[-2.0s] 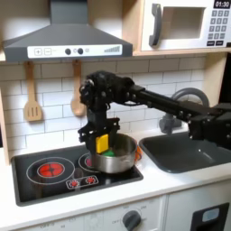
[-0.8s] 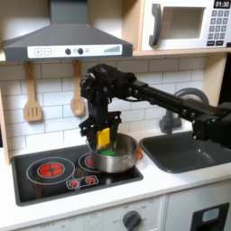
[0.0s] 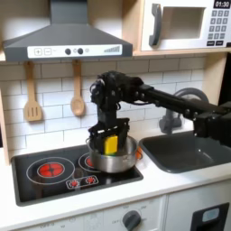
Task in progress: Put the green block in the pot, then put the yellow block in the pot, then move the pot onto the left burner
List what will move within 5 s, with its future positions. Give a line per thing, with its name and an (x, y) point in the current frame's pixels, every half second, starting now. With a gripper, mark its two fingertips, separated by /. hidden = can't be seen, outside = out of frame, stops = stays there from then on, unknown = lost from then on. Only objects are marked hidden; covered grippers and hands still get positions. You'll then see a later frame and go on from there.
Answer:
yellow block: (111, 145) (111, 145) (109, 143) (120, 149) (121, 151) stops
gripper: (101, 148)/(118, 142) (103, 149)/(120, 142) (105, 144)/(122, 137) (108, 141)/(125, 134) (109, 140)/(126, 133) (91, 148)/(108, 140) (88, 159)/(104, 151) (93, 159)/(110, 152) (93, 158)/(110, 151) (88, 156)/(105, 148) (88, 156)/(104, 149)

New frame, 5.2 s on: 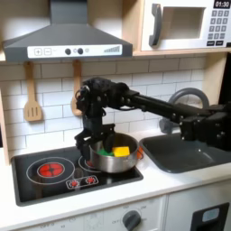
yellow block: (121, 153) (121, 153) (122, 153) (122, 153) (124, 152) (125, 152) (126, 152) (123, 152) (119, 151) (112, 152) (102, 154)
green block: (105, 153) (105, 153) (106, 153) (108, 153) (108, 154) (109, 154) (110, 155) (109, 154) (107, 153) (100, 154) (90, 157)
silver metal pot: (114, 153) (114, 153) (114, 153) (116, 153) (118, 153) (119, 153) (119, 153) (117, 153) (113, 152) (105, 153) (95, 155)
gripper: (87, 156)/(103, 149) (84, 154)/(101, 147) (86, 152)/(102, 146) (89, 153)/(105, 147) (92, 152)/(104, 148) (93, 153)/(104, 148) (94, 152)/(99, 150) (94, 152)/(94, 151) (91, 152)/(91, 151) (81, 154)/(81, 154) (69, 157)/(70, 157)

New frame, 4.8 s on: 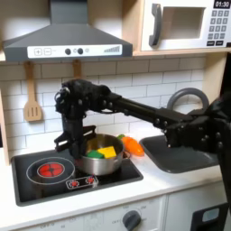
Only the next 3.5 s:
yellow block: (107, 153) (95, 155) (82, 157) (71, 158) (64, 159) stops
green block: (95, 156) (83, 158) (70, 161) (59, 163) (52, 164) stops
silver metal pot: (100, 154) (88, 157) (75, 159) (63, 161) (55, 162) stops
gripper: (75, 156)/(75, 156) (61, 159)/(61, 159) (49, 161)/(49, 161) (38, 163)/(38, 163) (30, 165)/(31, 164) (31, 168)/(43, 162) (35, 160)/(54, 150) (61, 153)/(79, 144)

